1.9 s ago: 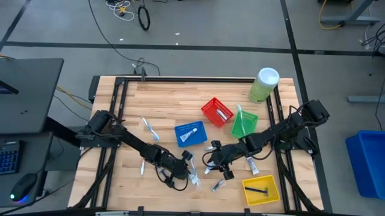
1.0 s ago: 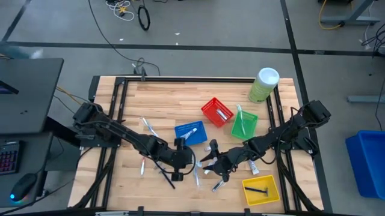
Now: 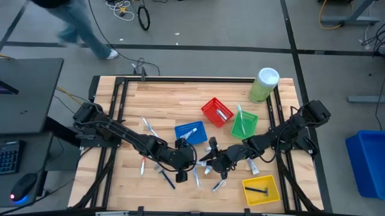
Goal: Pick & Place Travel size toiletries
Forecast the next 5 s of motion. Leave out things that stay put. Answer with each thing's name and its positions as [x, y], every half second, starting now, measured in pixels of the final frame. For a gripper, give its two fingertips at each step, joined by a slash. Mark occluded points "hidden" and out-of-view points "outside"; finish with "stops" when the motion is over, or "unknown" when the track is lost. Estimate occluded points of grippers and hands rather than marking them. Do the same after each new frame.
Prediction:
white toothpaste tube: [200, 163] [203, 164] [206, 142] [211, 116] [215, 113] [207, 122] [193, 137] stops
robot's right gripper: [201, 164]/[200, 161] [201, 164]/[201, 164] [203, 147]/[203, 146] [215, 119]/[215, 118] [216, 115]/[217, 115] [207, 119]/[208, 118] [199, 140]/[199, 139] [198, 144]/[198, 138] [219, 153]/[219, 147] [214, 150]/[214, 141] [213, 150]/[213, 144]

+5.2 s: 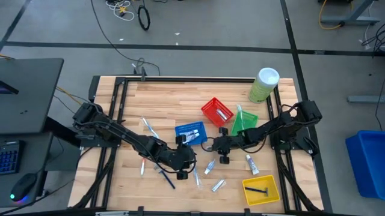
silver nail clipper: [212, 148] [212, 149] [216, 124] [218, 109] [218, 110] [218, 112] [218, 113] stops
robot's left gripper: [196, 155]/[196, 160] [196, 155]/[197, 160] [197, 155]/[197, 160] [198, 155]/[198, 160] [198, 155]/[198, 160] [198, 155]/[198, 160] [197, 157]/[197, 163] [191, 158]/[191, 164] [159, 142]/[158, 146] [157, 134]/[155, 138] [152, 131]/[152, 135]
robot's right gripper: [213, 150]/[213, 146] [212, 151]/[212, 149] [218, 122]/[220, 120] [218, 113]/[220, 111] [218, 114]/[219, 112] [218, 115]/[221, 111] [206, 129]/[207, 124] [208, 140]/[208, 134] [208, 140]/[208, 134] stops

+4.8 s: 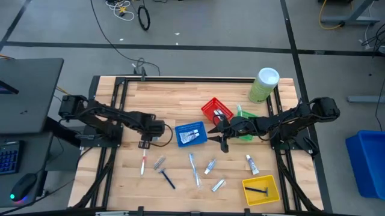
wrapped blue toothbrush: hidden hidden [151, 128] [152, 127] [159, 124] [179, 124] [185, 128] [188, 130] [188, 130] [190, 130] [192, 130]
robot's left gripper: [152, 132]/[151, 137] [157, 129]/[156, 133] [156, 125]/[156, 130] [157, 127]/[156, 130] [165, 130]/[165, 131] [188, 124]/[188, 126] [195, 129]/[195, 130] [195, 132]/[195, 133] [195, 129]/[195, 129] [195, 128]/[195, 129] [195, 130]/[195, 133]
robot's right gripper: [208, 138]/[208, 133] [207, 137]/[208, 132] [207, 137]/[208, 132] [207, 137]/[208, 132] [207, 137]/[207, 131] [200, 139]/[200, 132] [187, 138]/[188, 132] [186, 135]/[187, 129] [184, 134]/[185, 128] [183, 133]/[183, 131] [192, 130]/[192, 128]

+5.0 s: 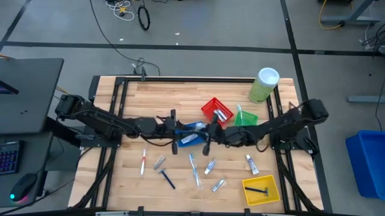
wrapped blue toothbrush: [192, 130] [232, 118] [240, 118] [240, 119] [239, 121] stops
robot's left gripper: [195, 130]/[195, 133] [194, 131]/[194, 133] [194, 131]/[194, 133] [194, 131]/[194, 133] [194, 131]/[194, 133] [193, 134]/[193, 136] [181, 171]/[180, 173] [176, 177]/[175, 179] [172, 179]/[168, 184] [169, 178]/[167, 182] [175, 179]/[174, 180]
robot's right gripper: [192, 130]/[192, 128] [231, 124]/[232, 122] [242, 125]/[244, 125] [242, 126]/[245, 124] [232, 124]/[235, 123] [216, 126]/[218, 124] [204, 131]/[206, 128] [201, 131]/[203, 128] stops

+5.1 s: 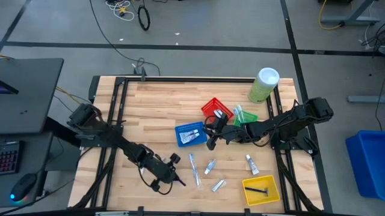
dark blue razor: [176, 178] [191, 145] [195, 134] [195, 139] [195, 141] [195, 142] [195, 143] [196, 145] [197, 147] [230, 181] [252, 192]
robot's left gripper: [179, 179]/[177, 180] [193, 143]/[193, 145] [193, 130]/[193, 132] [194, 137]/[194, 138] [193, 140]/[193, 142] stops
robot's right gripper: [202, 129]/[203, 126] [201, 135]/[202, 131] [197, 136]/[199, 131] [193, 137]/[195, 130] [197, 146]/[197, 140] [197, 146]/[198, 140] [197, 144]/[197, 141] [197, 144]/[197, 142] [201, 148]/[201, 146] [234, 179]/[233, 177] [258, 194]/[257, 192]

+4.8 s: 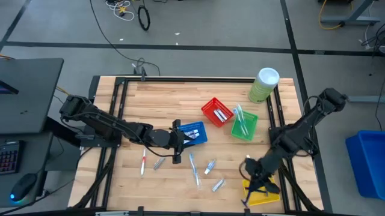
dark blue razor: [248, 196] [258, 185] [256, 185] [257, 187] stops
white and blue toothpaste tube: [210, 167] [210, 167] [210, 167] [210, 167] [210, 167] [210, 167] [210, 167] [210, 167] [210, 167] [208, 165] [205, 158]
robot's right gripper: [251, 191]/[250, 190] [260, 182]/[260, 180] [258, 183]/[258, 179] [269, 191]/[270, 187] [256, 183]/[256, 178] [232, 176]/[230, 170] [225, 165]/[224, 159] [219, 166]/[217, 157] [216, 164]/[214, 154] [215, 165]/[214, 162] [214, 163]/[214, 162]

